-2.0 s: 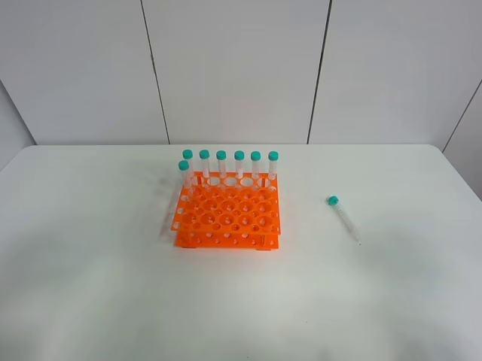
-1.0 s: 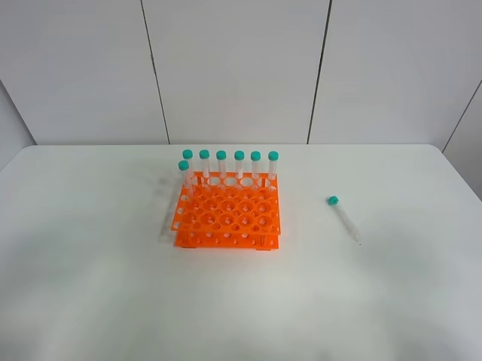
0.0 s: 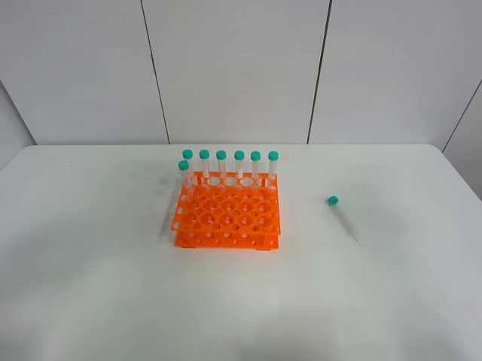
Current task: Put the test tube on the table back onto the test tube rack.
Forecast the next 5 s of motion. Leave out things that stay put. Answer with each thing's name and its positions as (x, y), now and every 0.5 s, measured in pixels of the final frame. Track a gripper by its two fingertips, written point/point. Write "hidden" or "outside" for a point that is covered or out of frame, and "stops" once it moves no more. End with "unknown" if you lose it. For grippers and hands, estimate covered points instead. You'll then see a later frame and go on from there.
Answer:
right gripper: outside outside (351, 192)/(396, 189) (343, 215)/(383, 211) (335, 231)/(370, 225) (334, 234)/(368, 226) (327, 232)/(360, 227) (329, 233)/(363, 227) (332, 238)/(366, 232) (341, 239)/(361, 235) (347, 235)/(356, 233)

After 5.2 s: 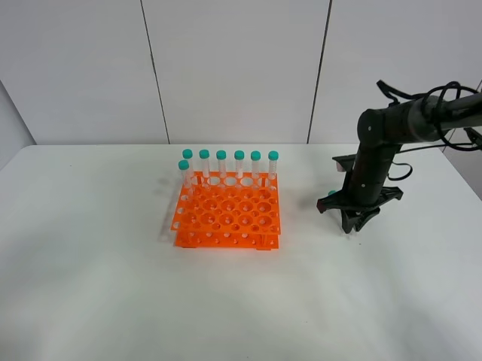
clear test tube with teal cap: (343, 212) (358, 111) (354, 39) (296, 27) (252, 56) (273, 110) (291, 131) (296, 129) stops
right gripper: (347, 233)/(356, 231) (355, 137)/(364, 134) (346, 68)/(354, 62) (294, 56)/(303, 45) (250, 88)/(262, 77) (259, 145)/(276, 138) (276, 164)/(293, 157) (281, 161)/(298, 154) stops

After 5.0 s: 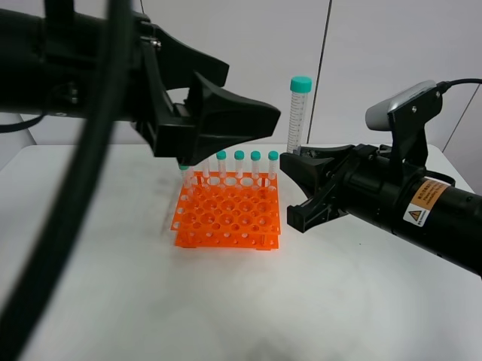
left gripper: (277, 122)/(227, 74) (345, 78)/(298, 65) (339, 107)/(301, 89) (326, 102)/(313, 97) stops
right gripper: (281, 161)/(298, 154) (281, 164)/(298, 157) (282, 170)/(299, 162) (281, 169)/(300, 161) (277, 170)/(302, 159) (263, 177)/(311, 149) (292, 191)/(345, 164) (356, 194)/(386, 174) (441, 187)/(433, 174) (473, 202)/(466, 193) (456, 222)/(446, 214)

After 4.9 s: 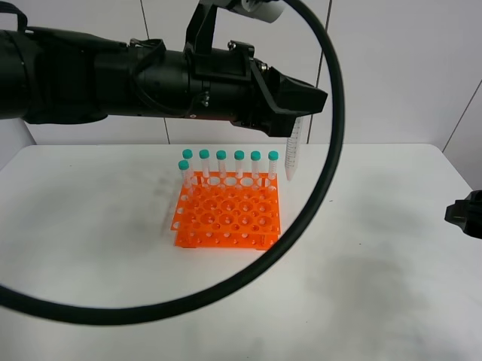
clear test tube with teal cap: (295, 130) (294, 132) (293, 135) (292, 136) (291, 137) (291, 137) (290, 137) (289, 138) (288, 140) (280, 140) (271, 140)
left gripper: (325, 102)/(314, 97) (324, 105)/(313, 100) (323, 109)/(312, 103) (323, 110)/(311, 104) (322, 111)/(311, 105) (322, 111)/(310, 105) (321, 112)/(310, 106) (320, 114)/(309, 107) (318, 116)/(307, 108) (310, 117)/(299, 109) (302, 118)/(290, 111)

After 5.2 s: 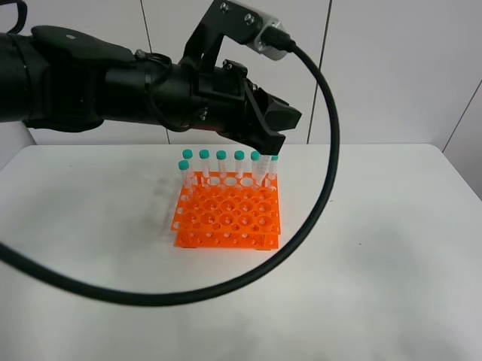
clear test tube with teal cap: (267, 140) (241, 125) (211, 137) (202, 148) (203, 152) (205, 158) (206, 170) (204, 169) (201, 172) (202, 175) (203, 180)
left gripper: (298, 119)/(287, 111) (259, 98)/(248, 95) (224, 109)/(212, 107) (211, 120)/(199, 120) (209, 123)/(197, 123) (209, 131)/(198, 131) (210, 143)/(199, 143) (210, 141)/(198, 141) (207, 146)/(195, 146) (207, 150)/(196, 150) (208, 155)/(197, 155)

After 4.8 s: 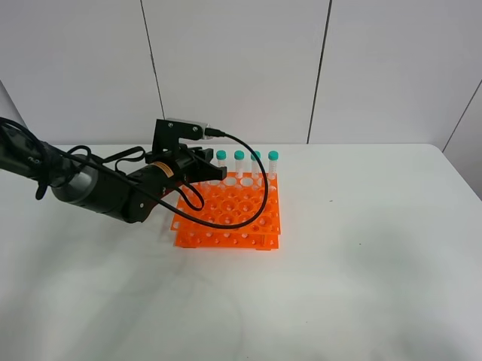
left gripper: (208, 155)/(197, 155) (208, 154)/(197, 154) (208, 157)/(197, 157) (208, 160)/(197, 160) (208, 162)/(197, 162) (208, 162)/(196, 162) (212, 163)/(191, 162) (204, 148)/(180, 147) (192, 126)/(164, 124) (99, 96)/(69, 93) (31, 93)/(8, 91)

